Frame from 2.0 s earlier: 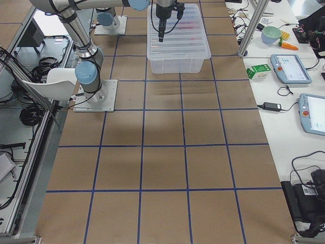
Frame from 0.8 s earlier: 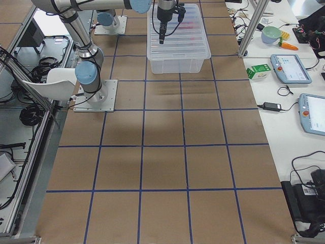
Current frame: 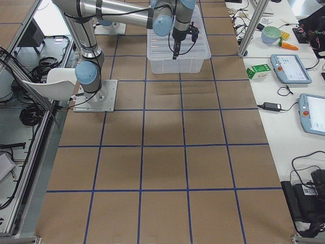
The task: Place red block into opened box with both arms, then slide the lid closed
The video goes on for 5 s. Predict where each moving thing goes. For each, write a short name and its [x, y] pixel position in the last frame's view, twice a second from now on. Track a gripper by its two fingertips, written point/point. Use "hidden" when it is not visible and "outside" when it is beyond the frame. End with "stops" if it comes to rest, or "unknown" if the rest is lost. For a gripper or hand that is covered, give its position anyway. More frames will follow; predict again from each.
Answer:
clear plastic lid: [178, 32] [178, 32] [178, 32] [178, 33] [179, 34] [179, 39] [179, 42] [179, 44] [179, 47] stops
robot's right gripper: [175, 49]/[174, 59] [178, 54]/[177, 64] [178, 55]/[177, 66] [180, 58]/[179, 69] [181, 62]/[180, 72] [182, 67]/[181, 78] [183, 71]/[182, 82] [183, 74]/[182, 86] [182, 76]/[182, 88] stops

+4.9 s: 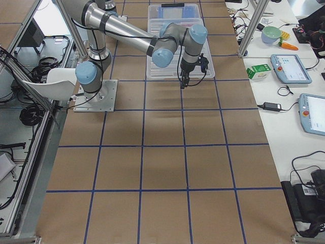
robot's left gripper: outside outside [176, 1]/[172, 6] [177, 4]/[174, 9] [177, 8]/[174, 12] [177, 7]/[176, 9] outside outside [176, 12]/[176, 14] [173, 20]/[173, 22] [171, 24]/[171, 26]
robot's right gripper: [182, 77]/[182, 88] [182, 78]/[182, 90] [182, 75]/[182, 87] [178, 66]/[179, 78] [169, 53]/[169, 64] [167, 43]/[166, 54] [164, 38]/[163, 48] [163, 37]/[162, 47] stops

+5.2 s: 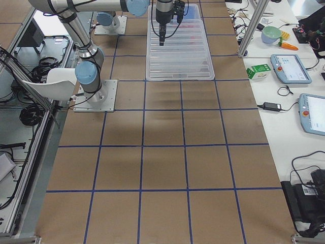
robot's left gripper: [171, 25]/[171, 27] [172, 23]/[172, 28] [177, 14]/[178, 20] outside outside stops
robot's right gripper: [162, 35]/[162, 45] [163, 35]/[162, 45] [162, 35]/[162, 45] [162, 35]/[161, 45] [162, 35]/[161, 46] [162, 36]/[161, 46] [162, 36]/[161, 46] [162, 36]/[161, 46] [162, 36]/[161, 46] [164, 41]/[164, 51] [172, 61]/[172, 73]

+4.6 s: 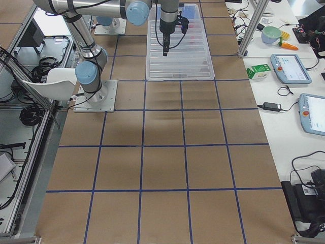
clear plastic lid: [179, 49] [179, 49] [179, 49] [179, 49] [179, 48] [179, 45] [179, 40] [179, 35] stops
robot's right gripper: [166, 45]/[165, 56] [174, 66]/[175, 78] [180, 78]/[182, 90] [180, 82]/[182, 95] [177, 83]/[179, 95] [178, 80]/[179, 92] [178, 72]/[179, 84] [178, 66]/[178, 76] [179, 64]/[178, 74] [180, 62]/[180, 72] [178, 49]/[178, 60]

